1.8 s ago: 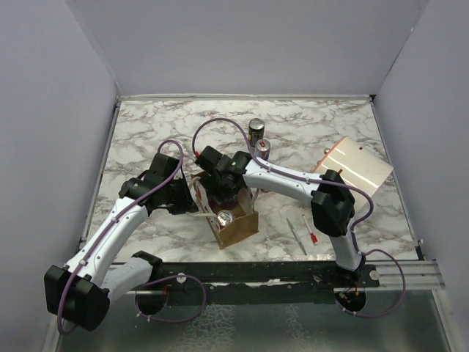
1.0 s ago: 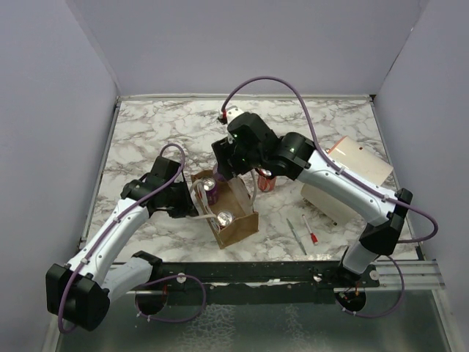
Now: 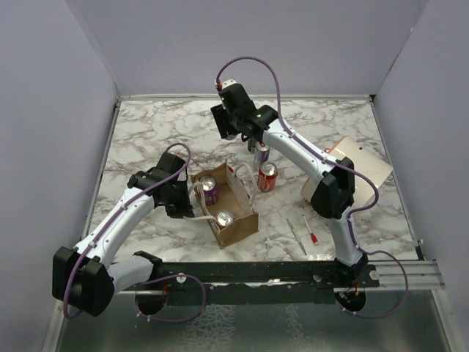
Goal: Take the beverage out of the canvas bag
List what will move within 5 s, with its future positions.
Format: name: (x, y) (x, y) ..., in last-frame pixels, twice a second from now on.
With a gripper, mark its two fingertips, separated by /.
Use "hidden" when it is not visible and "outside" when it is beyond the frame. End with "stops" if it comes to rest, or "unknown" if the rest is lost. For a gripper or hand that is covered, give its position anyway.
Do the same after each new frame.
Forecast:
purple soda can: (231, 130) (233, 140) (234, 144) (234, 144) hidden hidden hidden (234, 144) stops
robot's right gripper: (224, 128)/(240, 121) (225, 144)/(241, 138) (228, 147)/(243, 141) (225, 148)/(244, 141) (220, 136)/(241, 128) (225, 146)/(246, 137) (200, 195)/(216, 182) (220, 216)/(235, 205) (215, 222)/(234, 209) (217, 229)/(235, 215) (218, 229)/(233, 217)

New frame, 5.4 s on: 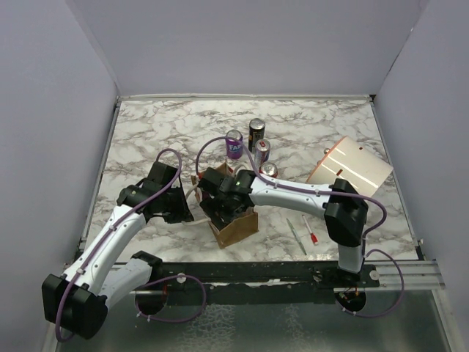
robot's right gripper: (219, 228)/(234, 216) (222, 209)/(239, 197) (222, 191)/(240, 178) (229, 146)/(249, 133) (270, 116)/(291, 110) (272, 137)/(290, 134) (273, 140)/(290, 138) (272, 145)/(288, 143) (272, 146)/(288, 143) (274, 140)/(293, 137) (280, 148)/(297, 145)

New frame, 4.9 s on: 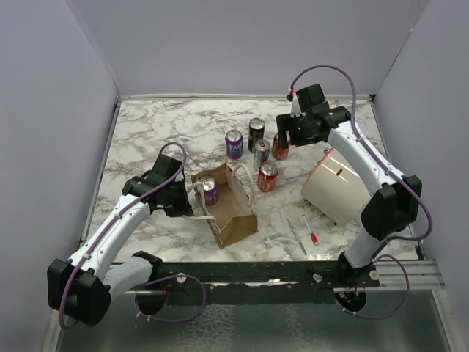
brown canvas bag: (225, 207) (225, 207) (225, 207) (225, 207) (225, 206) (223, 203) (221, 201) (220, 200) stops
purple soda can: (210, 191) (210, 191) (210, 191) (210, 191) (209, 190) (208, 189) hidden hidden hidden hidden (208, 175)
robot's left gripper: (192, 214)/(193, 214) (192, 219)/(193, 218) (193, 219)/(193, 219) stops
robot's right gripper: (279, 147)/(297, 144) (248, 169)/(262, 160) (202, 188)/(214, 177) (211, 200)/(224, 189) (204, 200)/(221, 185) (200, 197)/(216, 182) (199, 197)/(215, 181) (195, 193)/(212, 178) (193, 193)/(207, 178) (190, 188)/(200, 175) (194, 186)/(205, 172)

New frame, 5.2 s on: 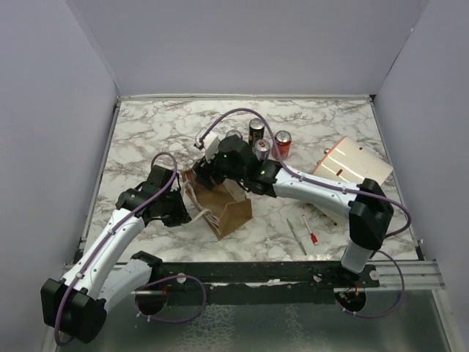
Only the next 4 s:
purple soda can: (208, 175) (240, 168) hidden hidden (274, 205) stops
robot's left gripper: (191, 222)/(192, 221) (192, 220)/(193, 219) (193, 220)/(194, 219) (193, 217)/(194, 217) (193, 216)/(193, 216) (179, 207)/(203, 200) (166, 166)/(194, 161) (134, 96)/(169, 91) (115, 90)/(152, 84)
robot's right gripper: (196, 178)/(207, 163) (230, 167)/(245, 151) (267, 192)/(283, 181) (268, 203)/(285, 196) (266, 202)/(283, 196) (263, 203)/(285, 196) (263, 178)/(290, 169) (333, 113)/(365, 108) (346, 109)/(378, 106)

